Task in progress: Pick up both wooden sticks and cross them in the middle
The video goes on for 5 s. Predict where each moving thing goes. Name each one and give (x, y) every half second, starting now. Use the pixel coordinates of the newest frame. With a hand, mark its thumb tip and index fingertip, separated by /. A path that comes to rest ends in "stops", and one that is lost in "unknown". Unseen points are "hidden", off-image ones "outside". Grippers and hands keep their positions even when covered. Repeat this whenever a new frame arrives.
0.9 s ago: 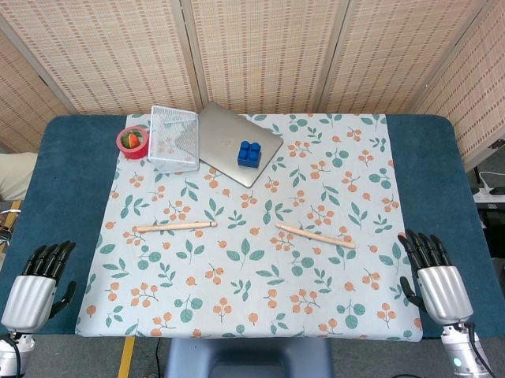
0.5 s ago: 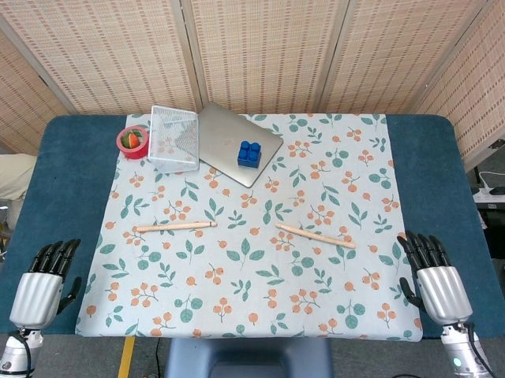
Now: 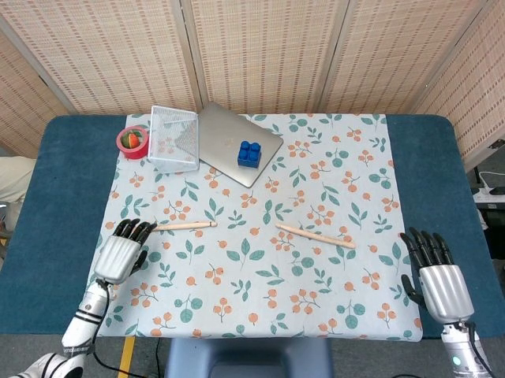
wooden drumstick: (177, 227) (177, 227) (176, 227) (175, 228) (176, 230) (168, 234) (152, 236) (154, 235) (152, 236) (151, 236) (148, 235)
wooden drumstick: (316, 235) (316, 235) (316, 235) (316, 235) (316, 235) (316, 235) (316, 236) (315, 237) (315, 246) (313, 245) (310, 245)
left robot hand: (145, 251)/(156, 224) (162, 240)/(170, 218) (163, 237)/(169, 219) (163, 235)/(168, 220) (162, 237)/(167, 222) (152, 240)/(157, 226) (136, 243)/(140, 229) (137, 242)/(140, 228) (136, 243)/(140, 229) stops
right robot hand: (404, 275)/(401, 233) (405, 273)/(402, 232) (405, 274)/(402, 233) (405, 275)/(401, 233) (394, 273)/(388, 233) (365, 266)/(358, 234) (331, 251)/(326, 230) (329, 247)/(325, 228) (328, 249)/(324, 232) (326, 250)/(322, 233) (324, 251)/(320, 233)

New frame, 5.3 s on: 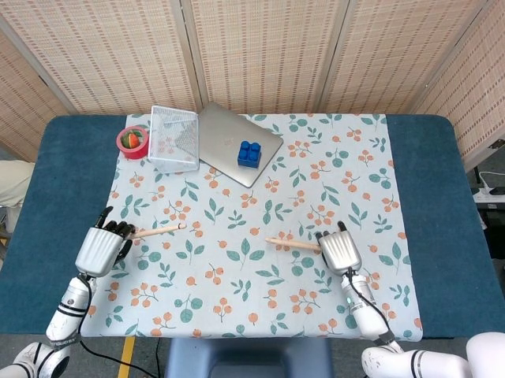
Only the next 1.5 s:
wooden drumstick: (144, 233) (152, 226) (183, 238) (198, 249)
wooden drumstick: (307, 246) (276, 251) (243, 254) (235, 250)
left robot hand: (130, 241)/(133, 227) (140, 235)/(142, 221) (172, 247)/(175, 233) (184, 257)/(188, 243)
right robot hand: (322, 252)/(317, 234) (294, 257)/(289, 240) (263, 258)/(258, 242) (257, 254)/(252, 239)

